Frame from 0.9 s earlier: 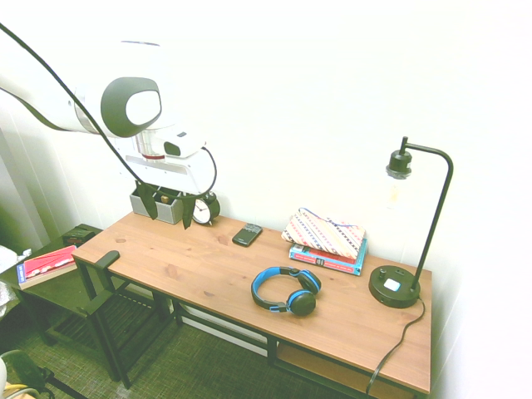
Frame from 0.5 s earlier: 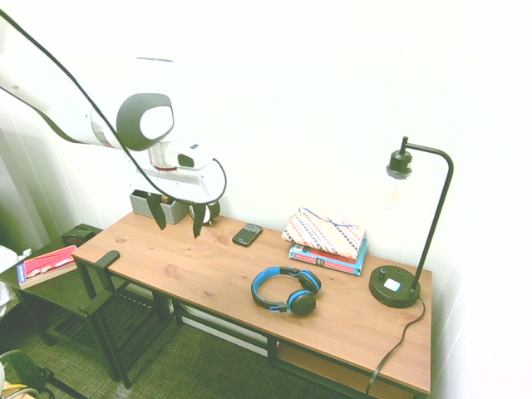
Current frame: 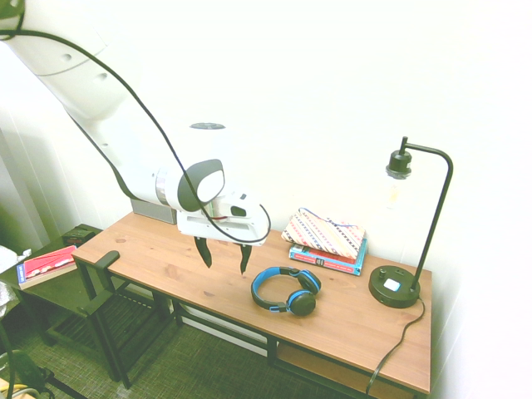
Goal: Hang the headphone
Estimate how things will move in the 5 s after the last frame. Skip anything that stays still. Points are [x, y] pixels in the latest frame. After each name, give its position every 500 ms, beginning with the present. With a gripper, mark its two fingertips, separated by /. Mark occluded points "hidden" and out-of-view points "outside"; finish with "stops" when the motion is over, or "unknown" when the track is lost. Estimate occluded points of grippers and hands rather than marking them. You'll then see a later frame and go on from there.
blue and black headphones: [287, 291] [287, 291] [287, 291] [285, 292] [284, 294] [283, 305] [240, 272] [148, 249] [100, 278] [77, 306] [92, 309]
gripper: [243, 270]/[212, 265] [260, 289]/[231, 284] [259, 290]/[230, 286] [257, 290]/[238, 286] [255, 293]/[249, 291] [252, 294]/[252, 294] [202, 241]/[202, 241] [109, 233]/[109, 233] [62, 269]/[62, 269] [52, 292]/[52, 292] [69, 296]/[69, 296]

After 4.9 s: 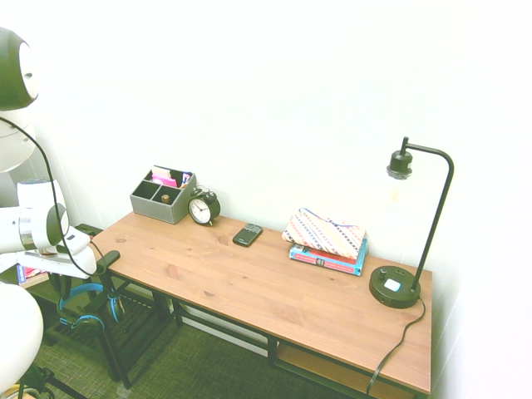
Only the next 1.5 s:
blue and black headphones: [91, 309] [93, 310] [92, 314] [99, 319]
gripper: [67, 296]/[67, 296] [74, 297]/[74, 297] [81, 291]/[78, 290] [91, 283]/[80, 280]

